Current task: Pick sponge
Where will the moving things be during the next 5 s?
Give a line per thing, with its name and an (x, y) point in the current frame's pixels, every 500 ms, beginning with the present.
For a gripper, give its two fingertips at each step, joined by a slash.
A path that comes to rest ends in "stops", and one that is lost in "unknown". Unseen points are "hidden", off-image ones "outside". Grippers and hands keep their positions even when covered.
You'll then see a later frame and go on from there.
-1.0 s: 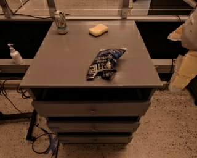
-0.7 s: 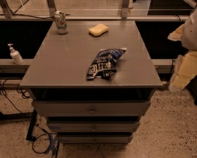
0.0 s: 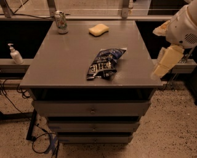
yellow sponge: (98, 30) (98, 30) (98, 30) (98, 30) (98, 30) (98, 30) (98, 30) (98, 30) (98, 30) (95, 30) (91, 30)
robot gripper: (154, 77)/(153, 32) (138, 61)/(142, 27) (126, 48)/(133, 21) (122, 48)/(130, 22) (109, 48)/(123, 24) (102, 39)/(118, 22) (97, 31)/(115, 21) (91, 33)/(109, 23) (88, 35)/(104, 25) (92, 34)/(102, 27) (96, 33)/(100, 30)

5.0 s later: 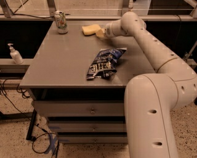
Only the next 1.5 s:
yellow sponge: (91, 30) (93, 30) (95, 27) (95, 23)
robot gripper: (96, 33)/(100, 30) (101, 33)/(102, 30) (103, 30)/(104, 27) (103, 27)/(105, 24)

